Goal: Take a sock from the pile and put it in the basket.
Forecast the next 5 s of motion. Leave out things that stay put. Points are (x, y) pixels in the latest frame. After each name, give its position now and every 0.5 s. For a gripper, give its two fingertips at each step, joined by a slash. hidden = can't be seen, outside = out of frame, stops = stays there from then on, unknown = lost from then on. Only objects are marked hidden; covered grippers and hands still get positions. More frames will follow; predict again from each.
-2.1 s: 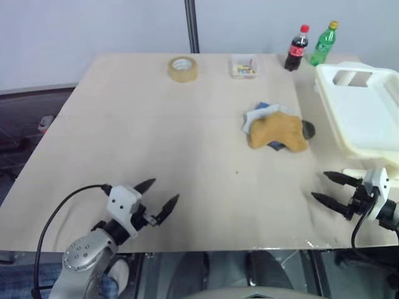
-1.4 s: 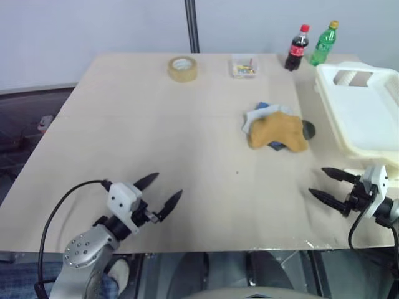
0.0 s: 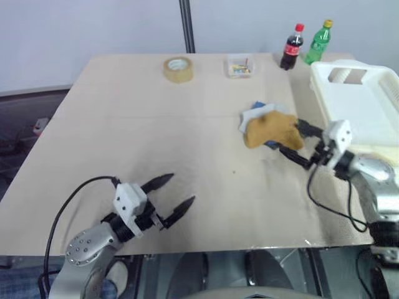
mustard yellow sock: (274, 127) (273, 127) (266, 133) (244, 160) (203, 162) (203, 162) (204, 161) (221, 173) (238, 185) (245, 189) (245, 189)
left gripper: (174, 174)/(195, 196) (176, 173)/(197, 197) (174, 174)/(195, 198) (175, 176)/(195, 199) (176, 176)/(196, 200) (176, 174)/(197, 198) (176, 173)/(197, 197) (175, 164)/(195, 188) (173, 156)/(194, 179) (172, 153)/(193, 177) (170, 158)/(191, 181)
right gripper: (293, 123)/(276, 145) (265, 126)/(253, 144) (253, 140)/(249, 144) (232, 165)/(227, 169) (187, 158)/(182, 164) (212, 160)/(208, 164) (234, 163)/(231, 166) (252, 147)/(242, 154) (271, 131)/(253, 143) (267, 122)/(256, 135) (255, 124)/(252, 128)

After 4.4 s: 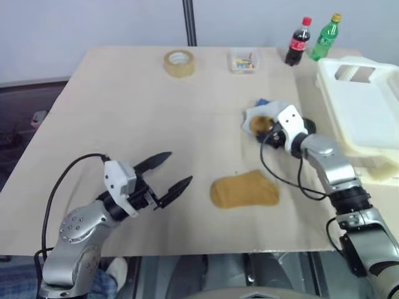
mustard yellow sock: (279, 132) (277, 130) (257, 138) (225, 160) (220, 162) (222, 162) (225, 161) (230, 165) (246, 181) stops
left gripper: (172, 152)/(193, 176) (170, 158)/(191, 181) (170, 158)/(191, 181) (170, 159)/(191, 181) (181, 159)/(201, 178) (196, 157)/(211, 170) (205, 165)/(209, 168) (209, 170)/(214, 173) (220, 188)/(225, 191) (221, 189)/(226, 192) (221, 184)/(226, 188)
right gripper: (269, 121)/(256, 136) (259, 123)/(256, 127) (240, 129)/(236, 132) (206, 152)/(201, 170) (247, 150)/(238, 167) (254, 156)/(244, 167) (251, 160)/(248, 164) (255, 167)/(252, 170) (282, 182)/(278, 185) (284, 188)/(281, 190) (282, 166)/(272, 178)

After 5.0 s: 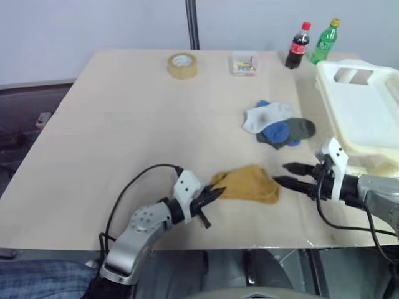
mustard yellow sock: (246, 186) (247, 186) (246, 186) (246, 186) (246, 186) (246, 186) (246, 186) (249, 186) (250, 186) (246, 185) (255, 192)
mustard yellow sock: (246, 183) (247, 183) (245, 184) (245, 184) (245, 184) (245, 184) (245, 184) (248, 184) (249, 184) (246, 183) (254, 191)
left gripper: (221, 184)/(226, 188) (223, 186)/(228, 191) (225, 181)/(234, 199) (213, 173)/(230, 193) (221, 186)/(238, 202) (217, 160)/(230, 169) (215, 169)/(230, 175) (237, 186)/(240, 189) (237, 171)/(237, 177) (240, 174)/(243, 176) (249, 174)/(252, 176)
right gripper: (282, 166)/(272, 178) (256, 166)/(247, 182) (257, 173)/(249, 187) stops

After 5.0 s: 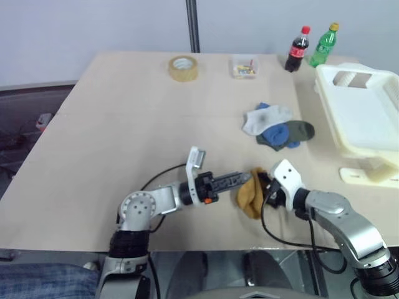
left gripper: (249, 174)/(252, 176) (249, 186)/(252, 189) (253, 191)/(256, 193) (253, 195)/(259, 204) (251, 200)/(259, 218) (252, 197)/(262, 222) (251, 197)/(258, 214) (250, 190)/(253, 193) (252, 172)/(256, 174) (255, 183)/(259, 185) (258, 186)/(263, 193)
right gripper: (257, 174)/(249, 188) (257, 174)/(249, 188) (257, 174)/(249, 188) (259, 174)/(251, 188) (260, 174)/(252, 188) (261, 174)/(252, 188) (261, 174)/(252, 188) (261, 176)/(252, 191) (266, 180)/(256, 195) (278, 179)/(266, 193) (272, 167)/(255, 185)

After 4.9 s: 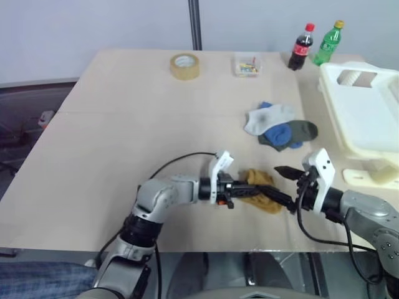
mustard yellow sock: (261, 192) (260, 192) (260, 192) (259, 192) (257, 192) (269, 189) (288, 166) (322, 145) (360, 126) (383, 114) (385, 115)
mustard yellow sock: (260, 191) (259, 190) (259, 190) (259, 190) (256, 191) (268, 187) (287, 165) (321, 144) (359, 124) (382, 113) (384, 114)
left gripper: (257, 187)/(261, 191) (260, 183)/(270, 198) (256, 186)/(268, 202) (249, 186)/(260, 203) (247, 184)/(260, 202) (234, 160)/(248, 182) (234, 156)/(249, 183) (238, 153)/(253, 182) (242, 149)/(258, 179) (243, 146)/(259, 177) (229, 152)/(247, 179)
right gripper: (274, 168)/(256, 186) (267, 163)/(251, 180) (275, 168)/(255, 181) (276, 180)/(259, 189) (263, 189)/(257, 192) (272, 186)/(269, 188) (290, 164)/(287, 166) (325, 143)/(322, 146) (363, 124)/(360, 127) (375, 104)/(374, 115) (336, 122)/(321, 143)

